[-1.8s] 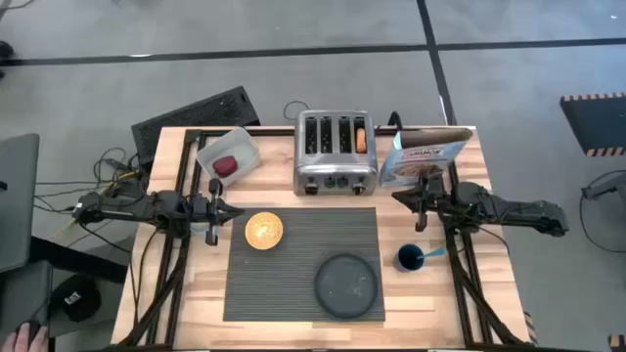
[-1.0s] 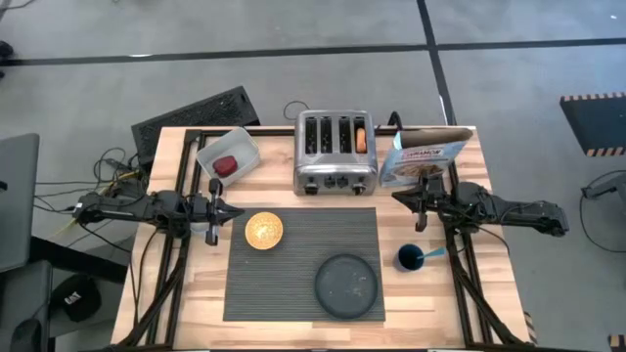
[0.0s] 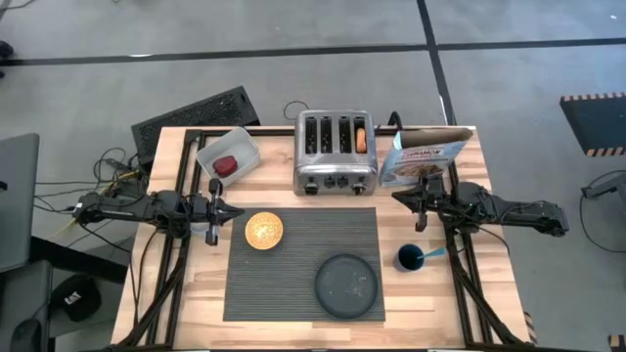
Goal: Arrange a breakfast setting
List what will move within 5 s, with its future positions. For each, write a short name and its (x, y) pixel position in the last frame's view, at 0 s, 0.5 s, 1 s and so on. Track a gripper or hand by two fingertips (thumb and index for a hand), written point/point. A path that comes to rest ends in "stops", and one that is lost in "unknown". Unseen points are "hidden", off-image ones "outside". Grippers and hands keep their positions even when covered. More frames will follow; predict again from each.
yellow bowl: (264, 231) (264, 231) (264, 231) (264, 231) (264, 231) (264, 231) (269, 232) (275, 234) (278, 235) (281, 236) (284, 239)
robot's left gripper: (245, 213)/(245, 213) (245, 213)/(245, 213) (245, 204)/(245, 204) (264, 208)/(264, 208) (268, 203)/(269, 206) (261, 207)/(265, 217) (261, 218)/(263, 223) (269, 221)/(269, 221) (279, 218)/(279, 218) (276, 222)/(276, 222) (281, 225)/(283, 228)

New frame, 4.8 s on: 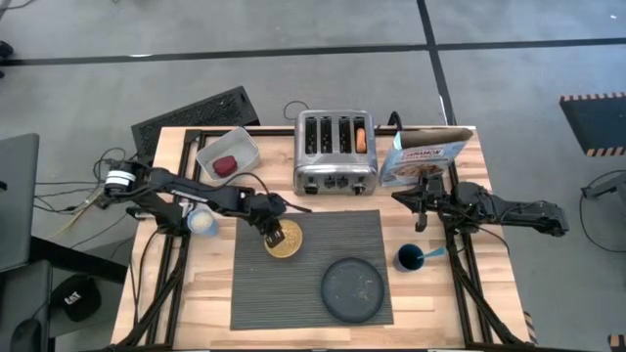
robot's left gripper: (279, 227)/(280, 228) (280, 222)/(283, 229) (287, 208)/(290, 217) (296, 213)/(297, 223) (298, 214)/(299, 224) (298, 214)/(299, 224) (298, 214)/(299, 224) (298, 214)/(299, 224) (298, 213)/(299, 222) stops
robot's right gripper: (392, 194)/(392, 193) (392, 197)/(393, 190) (403, 190)/(404, 172) (411, 166)/(418, 148) (409, 158)/(420, 135) (405, 147)/(415, 126) (403, 145)/(412, 125) (399, 156)/(404, 138) (395, 154)/(395, 152) (401, 157)/(401, 156) (411, 155)/(411, 155)

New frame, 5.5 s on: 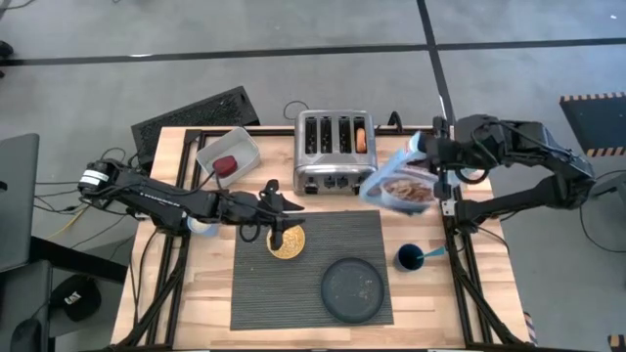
light blue cereal box: (417, 174) (397, 180) (370, 190) (363, 191) (356, 192) (351, 194) (344, 197) (324, 195) (318, 191) (307, 180) (291, 166)
robot's left gripper: (304, 209)/(306, 219) (303, 190)/(308, 206) (308, 197)/(311, 215) (306, 190)/(312, 215) (318, 192)/(326, 214) (323, 205)/(323, 206) (316, 211)/(316, 212) (293, 207)/(293, 207) (291, 205)/(291, 205) (274, 193)/(274, 193) (272, 184)/(272, 184)
robot's right gripper: (405, 161)/(405, 161) (387, 173)/(387, 173) (361, 185)/(361, 185) (350, 186)/(350, 186) (344, 191)/(344, 191) (344, 194)/(344, 193) (376, 199)/(373, 181) (389, 200)/(387, 180) (402, 176)/(401, 155) (390, 196)/(390, 178) (358, 197)/(360, 176)

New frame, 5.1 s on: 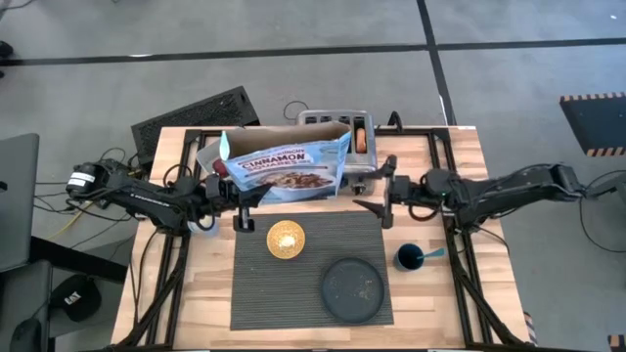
light blue cereal box: (288, 163) (279, 165) (282, 165) (288, 164) (286, 164) (287, 163) (295, 160) (317, 163) (334, 176) (336, 199) (331, 208)
robot's left gripper: (272, 184)/(272, 184) (269, 184)/(269, 184) (280, 186)/(280, 186) (281, 184)/(281, 184) (279, 184)/(279, 184) (282, 181)/(282, 181) (281, 169)/(284, 183) (266, 181)/(268, 194) (258, 184)/(261, 196) (249, 177)/(252, 189) (242, 174)/(245, 185)
robot's right gripper: (353, 199)/(355, 174) (335, 201)/(337, 178) (326, 200)/(325, 176) (326, 196)/(324, 170) (318, 192)/(317, 168) (318, 186)/(317, 172) (329, 180)/(328, 167) (358, 178)/(358, 166) (370, 188)/(370, 177) (374, 205)/(373, 194) (368, 210)/(366, 199)

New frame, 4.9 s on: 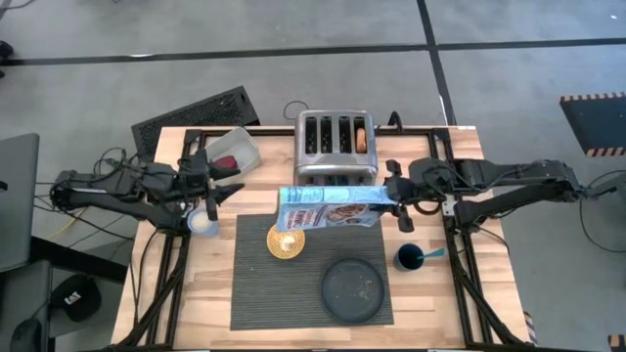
light blue cereal box: (333, 207) (325, 212) (318, 216) (311, 218) stops
hand on the right: outside outside outside outside outside outside outside outside outside (372, 22)/(366, 27) (431, 60)/(425, 65)
robot's right gripper: (369, 210)/(367, 199) (363, 212)/(361, 201) (356, 214)/(354, 203) stops

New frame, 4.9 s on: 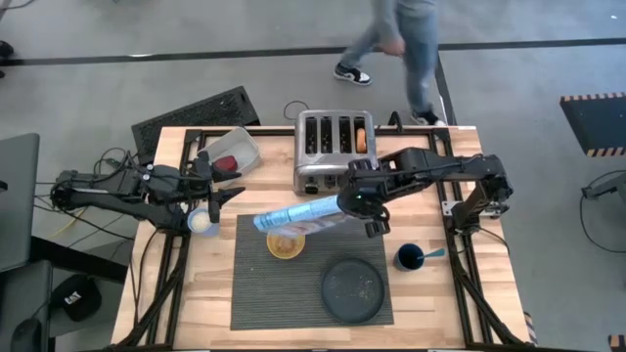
light blue cereal box: (309, 214) (309, 214) (309, 215) (309, 217) (309, 217) (309, 217) (310, 217) (309, 216) (309, 218) (315, 217) (325, 219)
hand on the right: (403, 50)/(397, 55) (527, 103)/(519, 109) (567, 158)/(559, 163) outside outside outside outside outside outside outside outside
robot's right gripper: (355, 211)/(352, 201) (356, 213)/(353, 204) (354, 213)/(352, 204) (353, 212)/(351, 203) (354, 213)/(352, 204) (354, 213)/(352, 205) (354, 213)/(352, 206) (354, 213)/(352, 205) (354, 214)/(352, 206) (358, 214)/(356, 206) (365, 217)/(363, 210)

